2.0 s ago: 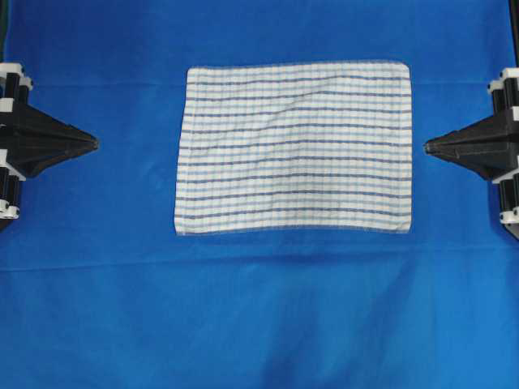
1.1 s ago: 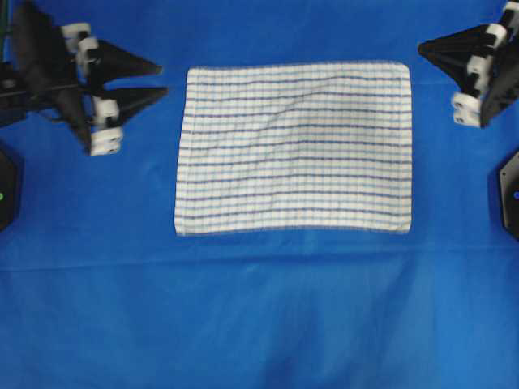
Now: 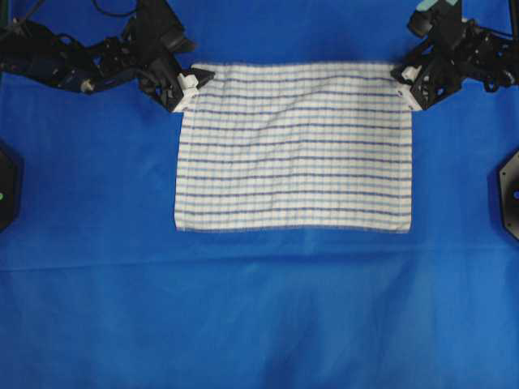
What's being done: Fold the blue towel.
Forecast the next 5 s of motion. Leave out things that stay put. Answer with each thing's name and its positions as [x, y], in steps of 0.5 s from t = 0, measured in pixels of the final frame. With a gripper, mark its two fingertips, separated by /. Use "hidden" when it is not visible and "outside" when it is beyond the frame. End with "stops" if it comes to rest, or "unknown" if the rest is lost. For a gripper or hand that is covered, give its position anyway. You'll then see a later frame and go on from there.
blue-striped white towel: [295, 147] [295, 144] [295, 149] [295, 155] [294, 165] [294, 182] stops
robot's left gripper: [196, 45]/[216, 77] [204, 63]/[206, 67] [199, 60]/[201, 64] [198, 58]/[200, 62] [192, 119]/[193, 125] [191, 189]/[191, 194] [191, 191]/[190, 196] [191, 169]/[190, 217] [188, 139]/[192, 182] [192, 125]/[199, 164] [190, 127]/[198, 161]
robot's right gripper: [391, 80]/[416, 53] [399, 72]/[408, 61] [402, 56]/[411, 45] [411, 64]/[421, 53] [407, 134]/[415, 121] [407, 198]/[412, 184] [406, 205]/[410, 191] [398, 219]/[411, 176] [399, 175]/[417, 134] [399, 163]/[420, 124] [395, 166]/[414, 129]

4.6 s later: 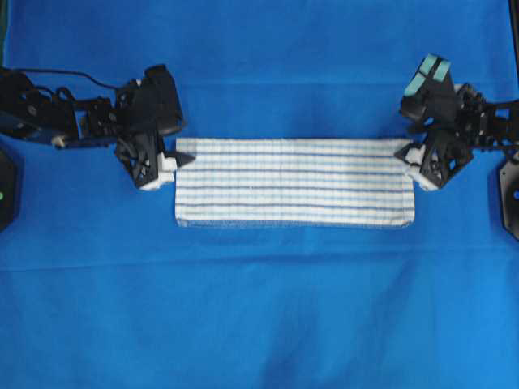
blue-striped white towel: [294, 182] [292, 181] [290, 179] [294, 170] [309, 157] [335, 150] [364, 157] [382, 162] [369, 159] [335, 156] [322, 157]
robot's left gripper: [190, 121]/[199, 160] [190, 132]/[195, 157] [190, 147]/[190, 151] [193, 138]/[194, 143] [213, 165]/[213, 170] [289, 232]/[288, 237] [370, 260]/[370, 266] [416, 264]/[415, 269] [384, 258]/[384, 263] [318, 241]/[318, 246] [317, 224]/[317, 257]
robot's right gripper: [395, 163]/[415, 125] [397, 161]/[410, 134] [399, 152]/[405, 140] [407, 132]/[414, 118] [407, 128]/[414, 114] [388, 65]/[397, 53] [368, 37]/[377, 25] [388, 31]/[399, 19] [352, 43]/[361, 31] [299, 42]/[307, 30] [289, 54]/[301, 34]

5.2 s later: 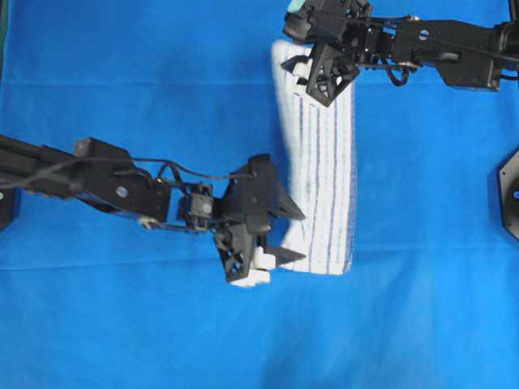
blue-striped white towel: [319, 157] [316, 158] [312, 159] [309, 160] [309, 160] [309, 160] [309, 160] [309, 159] [309, 154] [309, 175] [308, 196]
robot's left gripper: [311, 216]/[311, 259] [262, 157]/[264, 203] [204, 106]/[209, 151] [204, 96]/[212, 140] [255, 34]/[272, 67] [273, 28]/[291, 58] [272, 30]/[290, 58] [282, 50]/[284, 54] [285, 35]/[286, 39] [283, 64]/[284, 68] [270, 169]/[270, 174]
robot's right gripper: [279, 74]/[299, 32] [318, 75]/[337, 31] [380, 121]/[394, 74] [378, 127]/[391, 81] [361, 76]/[383, 40] [342, 70]/[363, 39] [337, 72]/[357, 42] [342, 63]/[350, 51] [345, 53]/[354, 40] [347, 78]/[356, 64] [347, 175]/[352, 160]

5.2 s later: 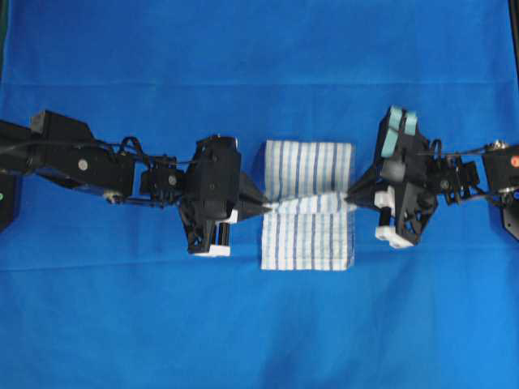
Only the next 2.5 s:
robot's left gripper: [269, 205]/[269, 210] [267, 236]/[267, 241] [271, 243]/[271, 248] [273, 227]/[268, 266] [238, 192]/[232, 238] [154, 159]/[147, 208]
robot's right gripper: [353, 206]/[356, 190] [352, 237]/[354, 220] [351, 247]/[353, 230] [344, 262]/[349, 216] [363, 237]/[366, 184] [436, 203]/[434, 144]

